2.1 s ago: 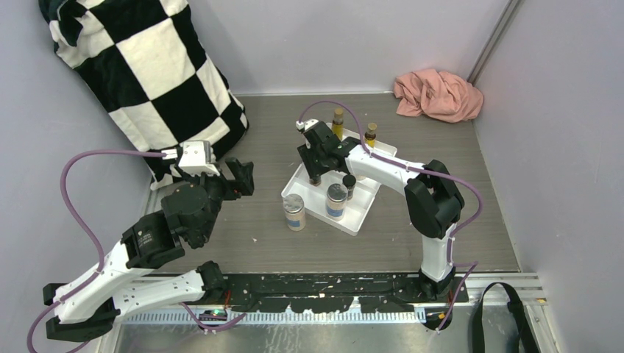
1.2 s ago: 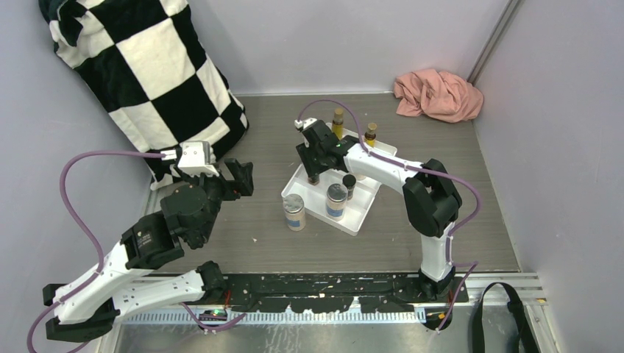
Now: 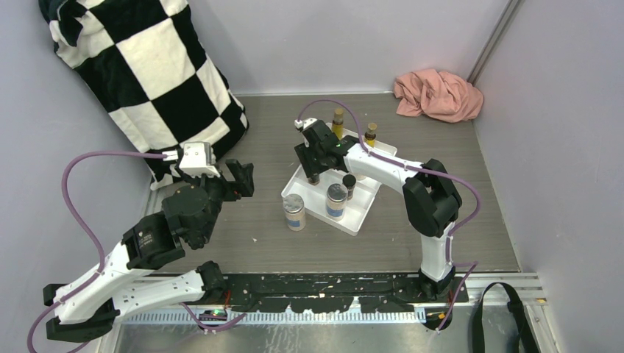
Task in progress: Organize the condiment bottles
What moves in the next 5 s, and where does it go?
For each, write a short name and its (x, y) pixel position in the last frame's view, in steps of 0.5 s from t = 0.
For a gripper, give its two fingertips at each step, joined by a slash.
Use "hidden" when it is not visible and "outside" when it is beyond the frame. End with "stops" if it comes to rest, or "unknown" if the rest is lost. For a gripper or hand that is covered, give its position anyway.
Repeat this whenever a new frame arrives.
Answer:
robot's left gripper: (222, 164)/(253, 163) (224, 163)/(256, 163) (226, 159)/(260, 159) (268, 172)/(301, 183) (268, 188)/(300, 196) (277, 196)/(308, 201) (278, 200)/(308, 205) (280, 201)/(307, 206) (277, 202)/(303, 207) (280, 202)/(300, 207) (279, 203)/(298, 207)
robot's right gripper: (306, 171)/(320, 165) (303, 165)/(318, 158) (304, 143)/(321, 136) (364, 98)/(391, 100) (365, 114)/(390, 117) (367, 114)/(392, 119) (382, 110)/(407, 117) stops

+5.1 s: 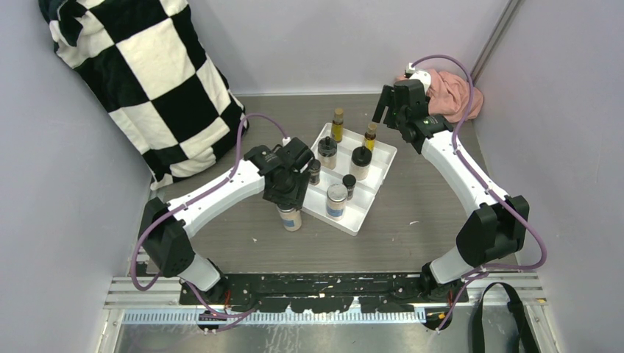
silver-lidded jar with blue label: (290, 213) (289, 203) (289, 193) (293, 188) (296, 185) (298, 184) (299, 184) stops
robot's left gripper: (278, 202)/(296, 207) (277, 190)/(296, 195) (280, 183)/(299, 189) (284, 178)/(302, 185) (287, 175)/(305, 181) (290, 174)/(307, 181) (291, 174)/(309, 180) (293, 176)/(310, 182) stops

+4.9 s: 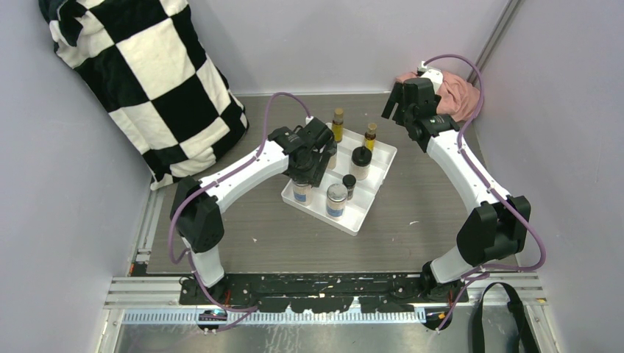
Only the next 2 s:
robot's left gripper: (292, 176)/(313, 184) (289, 174)/(313, 183) (271, 146)/(303, 153) (228, 137)/(264, 134) (232, 146)/(266, 144)
robot's right gripper: (390, 109)/(414, 117) (390, 109)/(414, 117) (388, 109)/(414, 116) (402, 111)/(431, 121) (401, 136)/(431, 145)

